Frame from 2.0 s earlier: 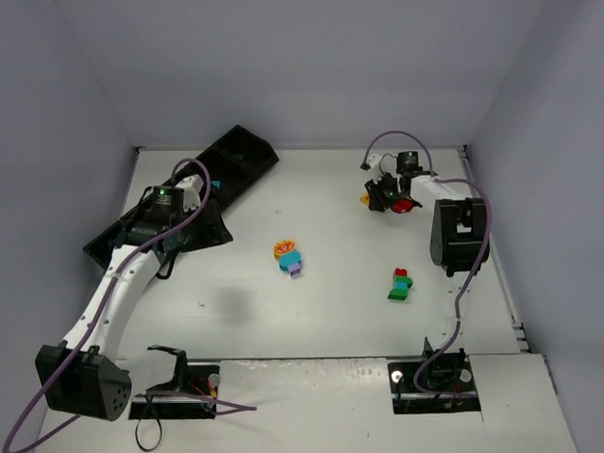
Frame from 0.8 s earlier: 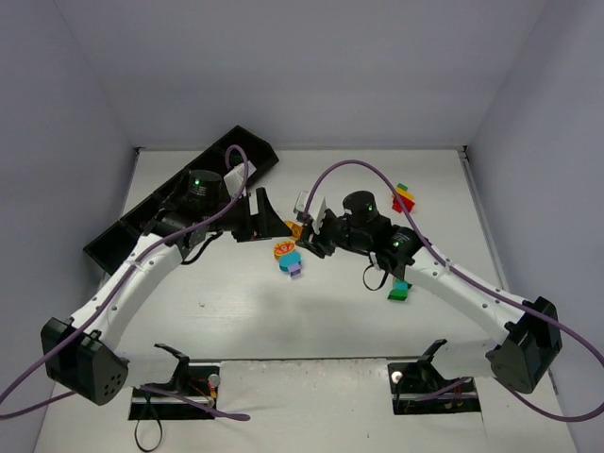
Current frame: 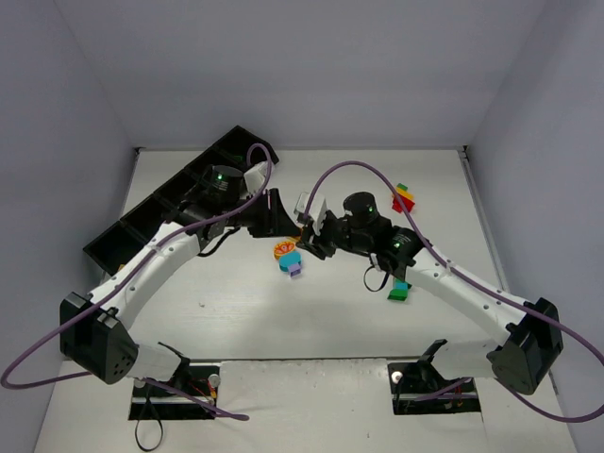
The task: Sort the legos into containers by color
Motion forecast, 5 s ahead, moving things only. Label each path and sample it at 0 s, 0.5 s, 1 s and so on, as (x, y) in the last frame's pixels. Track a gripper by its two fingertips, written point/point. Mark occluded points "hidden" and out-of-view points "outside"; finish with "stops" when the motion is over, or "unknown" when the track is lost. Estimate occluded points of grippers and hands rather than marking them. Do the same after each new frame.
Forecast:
yellow lego brick: (295, 234) (252, 238) (143, 247) (130, 256) (133, 257) hidden hidden (133, 257) stops
left gripper: (301, 232)/(291, 235) (256, 234)/(246, 239) (144, 240)/(137, 246) (133, 249)/(124, 253) (150, 247)/(117, 249) (216, 225)/(190, 233) (241, 234)/(216, 240) (257, 243)/(231, 247) (263, 245)/(237, 249) stops
right gripper: (296, 243)/(302, 230) (294, 251)/(309, 228) (304, 241)/(306, 227) (320, 233)/(319, 217) (359, 216)/(361, 195) (389, 189)/(405, 193) (387, 200)/(405, 205) (377, 214)/(393, 216) (369, 218)/(380, 220) (371, 215)/(381, 218) (372, 212)/(382, 215)

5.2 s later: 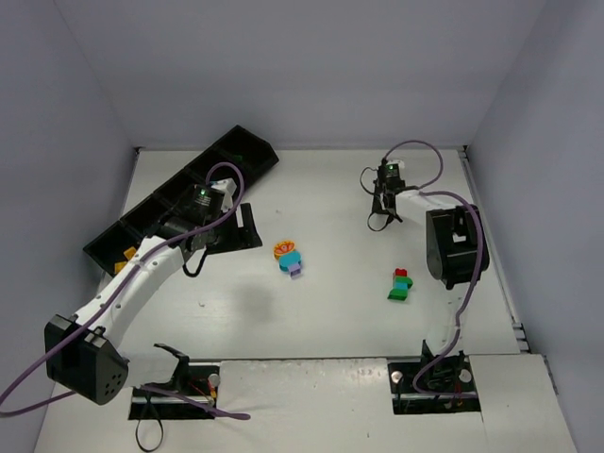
small red lego brick: hidden (334, 212) (317, 220) (316, 225) (314, 226) (307, 227) (297, 228) (227, 225) (160, 224) (164, 239) hidden
left gripper: (262, 245)/(237, 249) (279, 230)/(253, 234) (303, 220)/(275, 223) (318, 223)/(294, 224) (320, 222)/(305, 224) (313, 223)/(300, 225) (302, 223)/(291, 225) (230, 219)/(221, 222) (163, 217)/(155, 222) (188, 217)/(162, 225) (210, 226)/(184, 233)
right gripper: (373, 211)/(382, 214) (334, 219)/(338, 208) (316, 227)/(323, 218) (313, 230)/(321, 221) (313, 231)/(321, 222) (310, 237)/(322, 224) (307, 243)/(324, 226) (329, 234)/(340, 216) (352, 225)/(358, 205) (341, 235)/(350, 214) (305, 257)/(320, 243)

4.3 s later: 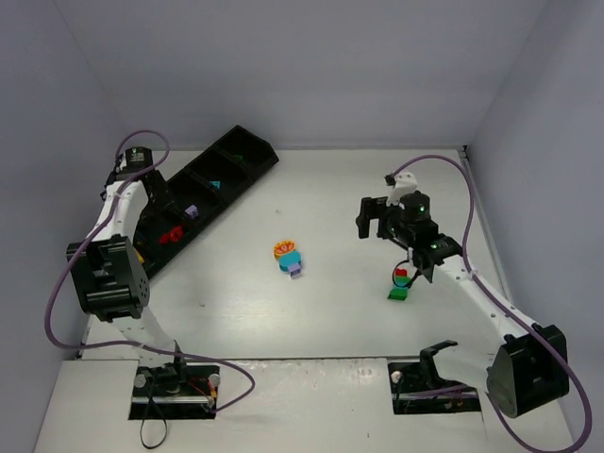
rounded yellow lego with orange pattern: (284, 249) (284, 249) (284, 249) hidden hidden (287, 246) (287, 248) (288, 251) (279, 248) (203, 240) (130, 249)
rounded teal lego: (290, 260) (289, 261) (287, 262) (287, 261) (291, 259) (295, 257) (297, 257) (299, 259) (301, 263) (305, 265) (308, 263)
left gripper: (178, 213)/(151, 221) (200, 222)/(174, 229) (221, 231)/(196, 237) (238, 236)/(214, 241) (258, 236)/(233, 242) (277, 237)/(252, 242) (292, 239)/(268, 244) (297, 243)/(279, 249) (288, 242)/(273, 247) (208, 233)/(196, 238) (133, 239)/(124, 244)
right gripper: (359, 226)/(363, 200) (322, 247)/(334, 229) (285, 268)/(304, 258) (275, 274)/(293, 266) (280, 272)/(295, 263) (284, 269)/(297, 259) (288, 269)/(298, 259) (289, 271)/(300, 261) (292, 275)/(302, 264) (296, 277)/(306, 266) (299, 275)/(310, 264)

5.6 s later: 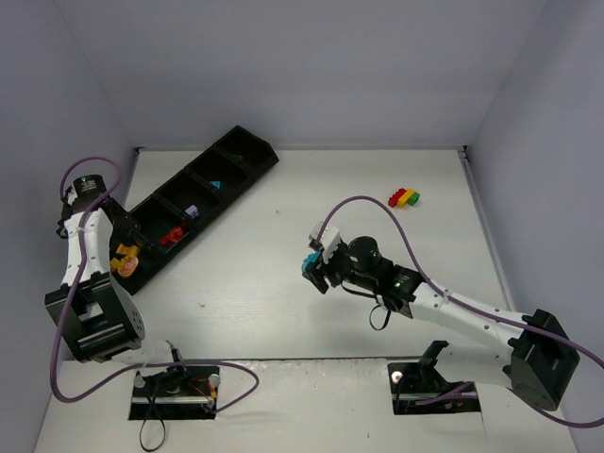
rounded teal lego: (311, 261) (308, 256) (307, 256) (306, 256) (305, 254) (302, 247) (295, 234) (292, 231) (268, 212) (243, 193) (222, 177)
light purple lego brick: hidden hidden hidden hidden hidden hidden (304, 242) (307, 242) (312, 245) (316, 247) (319, 250)
left gripper: (151, 246)/(115, 249) (255, 239)/(227, 244) (302, 251)/(277, 252) (312, 256)/(288, 255) (311, 254)/(297, 255) (308, 248)/(295, 247) (300, 235)/(286, 234) (298, 232)/(285, 231) (272, 211)/(260, 213) (247, 191)/(236, 194) (226, 173)/(215, 178)
right gripper: (303, 274)/(313, 262) (298, 268)/(310, 257) (297, 267)/(310, 257) (296, 268)/(310, 258) (295, 266)/(309, 256) (297, 263)/(318, 244) (298, 258)/(316, 240) (297, 253)/(309, 242) (303, 253)/(314, 242) (308, 254)/(318, 243) (312, 256)/(322, 245)

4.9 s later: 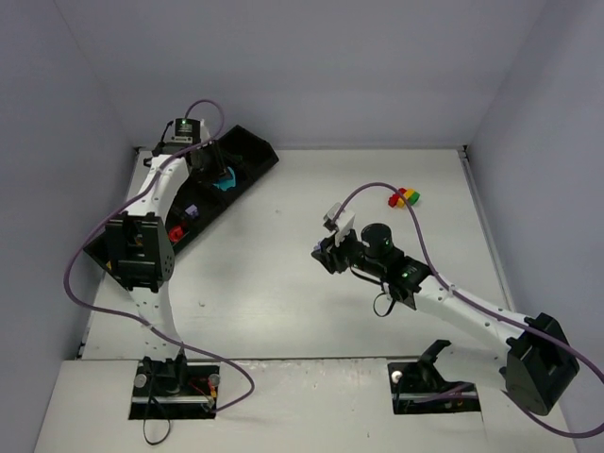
rounded teal lego: (225, 178) (218, 176) (209, 175) stops
light purple lego brick: (319, 249) (320, 251) (318, 250) (326, 244) (329, 246) (326, 249) (326, 248) (307, 236) (220, 206) (198, 202) (203, 207)
left gripper: (227, 176)/(217, 180) (232, 165)/(211, 171) (251, 164)/(225, 169) (308, 220)/(286, 219) (325, 235)/(302, 231) (334, 245)/(311, 238) (335, 247)/(321, 243) (314, 233)/(303, 233) (224, 200)/(215, 203) (202, 188)/(184, 193) (226, 189)/(202, 196)
right gripper: (312, 254)/(322, 243) (313, 257)/(322, 245) (311, 257)/(321, 245) (316, 252)/(331, 243) (319, 255)/(335, 246) (318, 254)/(334, 246) (318, 255)/(333, 245) (312, 259)/(332, 243) (319, 249)/(324, 231) (348, 246)/(359, 241) (369, 253)/(389, 260)

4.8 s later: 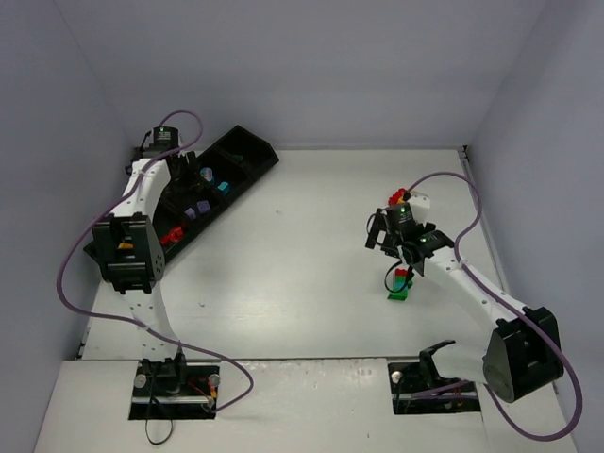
small red lego brick: (400, 273) hidden hidden hidden hidden (312, 230) (309, 231) (309, 232) (294, 222) (180, 212) (155, 223)
green and teal lego stack: (400, 288) (400, 288) (400, 288) (380, 275) (348, 254) (325, 241) (324, 242) (324, 242) (325, 250) stops
left gripper: (208, 186)/(182, 193) (248, 192)/(226, 199) (256, 206)/(233, 212) (266, 213)/(241, 217) (281, 218)/(254, 221) (302, 225)/(276, 225) (322, 228)/(298, 228) (319, 232)/(305, 232) (306, 221)/(292, 222) (187, 205)/(176, 211) (167, 213)/(150, 220)
right gripper: (367, 246)/(386, 251) (371, 261)/(393, 272) (378, 274)/(396, 283) (363, 268)/(378, 270) (336, 254)/(350, 247) (317, 245)/(329, 232) (314, 245)/(328, 232) (314, 245)/(328, 232) (319, 254)/(332, 241) stops

